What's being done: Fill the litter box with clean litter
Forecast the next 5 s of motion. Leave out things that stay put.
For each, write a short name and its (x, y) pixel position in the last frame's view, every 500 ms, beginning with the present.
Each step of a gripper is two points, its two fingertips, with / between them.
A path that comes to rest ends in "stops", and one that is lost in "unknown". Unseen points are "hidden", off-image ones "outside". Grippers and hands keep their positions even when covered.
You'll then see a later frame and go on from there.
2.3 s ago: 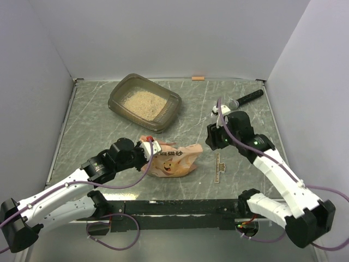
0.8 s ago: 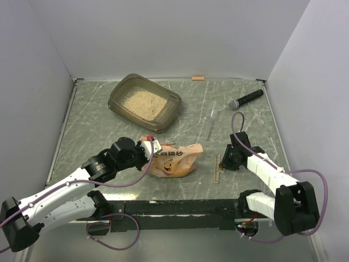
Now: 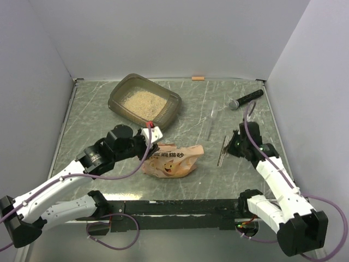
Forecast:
long beige bag clip: (224, 151) (202, 127) (182, 136) (175, 140) (172, 141) (169, 142) (166, 145) (164, 146) (164, 147) stops
robot's left gripper: (155, 142)/(159, 149) (164, 132)/(168, 140) (164, 131)/(164, 136) (160, 133)/(160, 138) (160, 134)/(159, 140) (160, 134)/(160, 139) (159, 132)/(159, 138) (159, 136)/(159, 136) (159, 136)/(159, 136) (158, 139)/(158, 139) (157, 139)/(157, 140)
robot's right gripper: (226, 150)/(226, 150) (205, 124)/(205, 124) (186, 135)/(186, 135) (174, 137)/(174, 137) (173, 137)/(173, 137) (174, 140)/(174, 140) (170, 143)/(170, 143) (169, 145)/(169, 145) (172, 150)/(178, 138) (168, 155)/(173, 142) (165, 156)/(170, 144)

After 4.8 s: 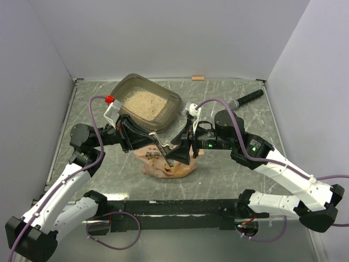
long beige bag clip: (162, 149) (162, 149) (162, 149) (162, 149) (174, 141) (187, 145) (187, 145) (184, 146) (178, 146) (172, 146) (173, 148)
robot's left gripper: (157, 139)/(157, 139) (157, 139)/(157, 140) (158, 139)/(157, 140) (158, 138)/(157, 141) (158, 137)/(159, 149) (158, 141)/(162, 151) (157, 148)/(162, 160) (158, 154)/(159, 156) stops
robot's right gripper: (165, 155)/(170, 143) (165, 155)/(169, 143) (165, 155)/(169, 143) (168, 150)/(168, 150) (179, 142)/(179, 142) (193, 146)/(193, 146) (193, 145)/(193, 145) (190, 146)/(190, 146) (183, 145)/(183, 145) (178, 144)/(178, 144) (178, 146)/(178, 146)

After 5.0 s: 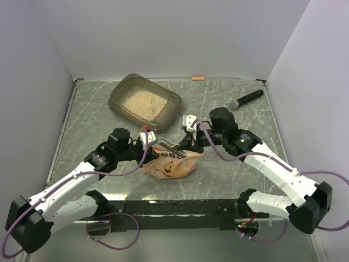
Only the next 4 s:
long beige bag clip: (173, 148) (176, 151) (180, 153) (183, 156) (180, 157) (177, 159) (178, 159) stops
robot's left gripper: (158, 156)/(158, 156) (158, 156)/(158, 156) (158, 156)/(158, 156) (157, 156)/(157, 156) (156, 158)/(156, 158) (156, 157)/(156, 158) (155, 154)/(157, 157) (149, 123)/(161, 139) unknown
robot's right gripper: (178, 146)/(178, 146) (181, 147)/(181, 147) (186, 152)/(186, 152) (189, 154)/(189, 154) (184, 160)/(184, 160) (181, 167)/(181, 155) (182, 155)/(188, 135) (189, 132)/(208, 122) unknown

